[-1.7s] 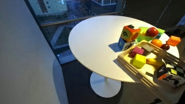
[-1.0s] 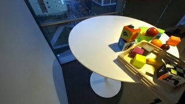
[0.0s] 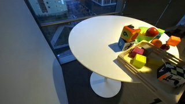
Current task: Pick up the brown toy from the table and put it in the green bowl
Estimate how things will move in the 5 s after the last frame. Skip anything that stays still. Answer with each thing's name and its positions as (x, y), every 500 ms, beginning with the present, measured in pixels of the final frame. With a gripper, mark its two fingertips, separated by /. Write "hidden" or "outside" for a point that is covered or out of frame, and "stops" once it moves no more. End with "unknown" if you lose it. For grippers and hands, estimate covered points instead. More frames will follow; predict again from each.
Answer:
gripper: outside outside outside outside/(183, 36) outside/(183, 35) outside/(179, 38) (177, 37)/(172, 42) (173, 41)/(170, 46) (169, 43)/(166, 49) (165, 47)/(164, 51) (167, 46)/(165, 49)

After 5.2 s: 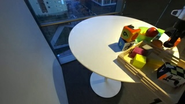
brown round toy fruit: (168, 44) (168, 37) (168, 30) (164, 23) (158, 21) (151, 23) (147, 25) (146, 28) (145, 31) (143, 33) (143, 34)
gripper: (169, 44)/(168, 47) (173, 37)/(171, 40) (170, 30)/(167, 32) (166, 22)/(163, 23) (160, 21)/(156, 22) (153, 23)/(149, 24) (149, 25)/(145, 26) (148, 28)/(144, 29) (148, 30)/(143, 32) (149, 29)/(143, 31) (153, 26)/(145, 28)

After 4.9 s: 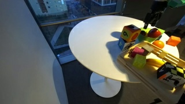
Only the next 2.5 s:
gripper: (152, 26)/(145, 29) (160, 24)/(152, 27) (174, 23)/(165, 27) outside/(178, 26) outside outside

